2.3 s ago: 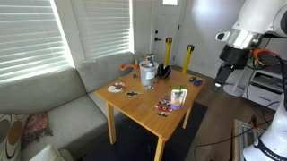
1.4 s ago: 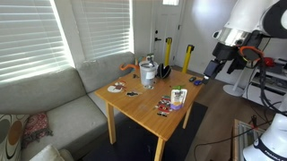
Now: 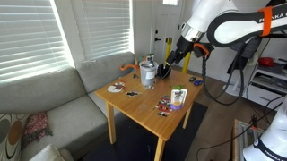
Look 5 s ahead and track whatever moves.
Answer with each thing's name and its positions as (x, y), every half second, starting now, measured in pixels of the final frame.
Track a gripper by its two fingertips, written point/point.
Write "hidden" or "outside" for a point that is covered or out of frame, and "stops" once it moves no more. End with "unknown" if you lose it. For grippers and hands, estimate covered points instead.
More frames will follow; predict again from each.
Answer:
metal spoon: (148, 71) (148, 71) (148, 71) (148, 71) (148, 71) (148, 71) (148, 71) (147, 68) (151, 56) (158, 50) (170, 64)
gripper: (176, 63)/(167, 67) (174, 60)/(165, 63) (167, 55)/(158, 59) (160, 56)/(152, 59) (155, 58)/(149, 61) (152, 60)/(148, 62) (150, 62)/(150, 62) (150, 59)/(150, 59) (155, 44)/(154, 44) (164, 35)/(164, 35) (173, 54)/(173, 54)

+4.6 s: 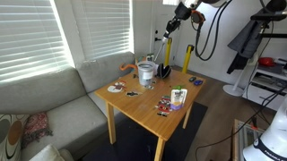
metal spoon: (160, 49) (170, 67) (170, 79) (169, 87) (167, 89) (167, 90) stops
gripper: (166, 38)/(166, 38) (174, 58)/(174, 58) (173, 74)/(173, 74) (172, 77)/(172, 77) (171, 80)/(170, 80) (171, 83)/(171, 83) (171, 87)/(169, 87) (171, 80)/(166, 79) (172, 60)/(165, 60) (165, 59)/(157, 58) (156, 62)/(148, 62)

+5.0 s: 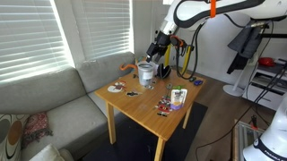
gripper: (156, 62)/(148, 62) (148, 64)/(144, 66) (143, 65)/(141, 67) (143, 66)/(140, 68) (143, 68)/(142, 68) (143, 67)/(143, 67) (148, 65)/(148, 65) (150, 62)/(149, 62) (150, 64)/(149, 64) (148, 64)/(148, 63) (150, 62)/(150, 61)

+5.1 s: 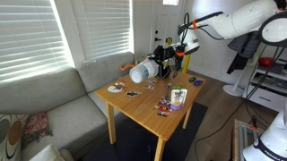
translucent plastic container: (144, 71) (143, 71) (142, 71) (143, 74) (143, 75) (143, 78) (144, 83) (146, 88) (146, 88) (144, 87) (142, 86)
can with teal label: (145, 72) (144, 73) (144, 72) (145, 75) (145, 76) (144, 79) (146, 83) (147, 88) (147, 88) (146, 87) (143, 86)
gripper: (150, 61)/(150, 61) (149, 62)/(149, 61) (148, 63)/(148, 63) (148, 66)/(148, 66) (148, 67)/(148, 66) (146, 68)/(146, 68) (146, 72)/(146, 72) (147, 77)/(146, 76) (147, 78)/(146, 75) (148, 77)/(144, 68) (149, 74)/(144, 63)

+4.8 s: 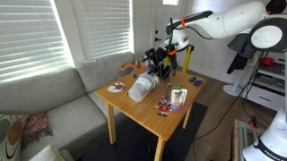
translucent plastic container: (143, 87) (140, 86) (135, 85) (127, 84) (122, 83) (119, 83) (120, 83) (123, 83) (128, 84) (134, 85) (135, 85)
can with teal label: (145, 86) (141, 85) (136, 84) (128, 82) (123, 82) (121, 82) (121, 82) (124, 82) (130, 83) (136, 84) (137, 84)
gripper: (149, 75)/(144, 63) (149, 74)/(144, 62) (150, 69)/(147, 58) (146, 71)/(144, 62) (142, 66)/(141, 56) (140, 62)/(140, 53) (134, 61)/(134, 53) (132, 66)/(131, 60) (131, 70)/(129, 65) (133, 71)/(129, 66) (139, 71)/(133, 65)

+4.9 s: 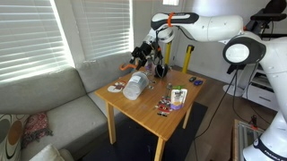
translucent plastic container: (136, 85) (134, 85) (130, 84) (125, 84) (124, 83) (127, 84) (130, 84) stops
can with teal label: (137, 84) (135, 84) (132, 83) (127, 82) (125, 82) (129, 83) (132, 82) (133, 81) (135, 76) (137, 69) (140, 65)
gripper: (137, 70)/(131, 64) (144, 73)/(137, 67) (142, 74)/(139, 71) (141, 74)/(135, 68) (139, 74)/(134, 69) (139, 74)/(134, 69) (137, 77)/(134, 75) (134, 73)/(134, 73) (134, 69)/(134, 69) (136, 63)/(135, 63) (140, 59)/(140, 58)

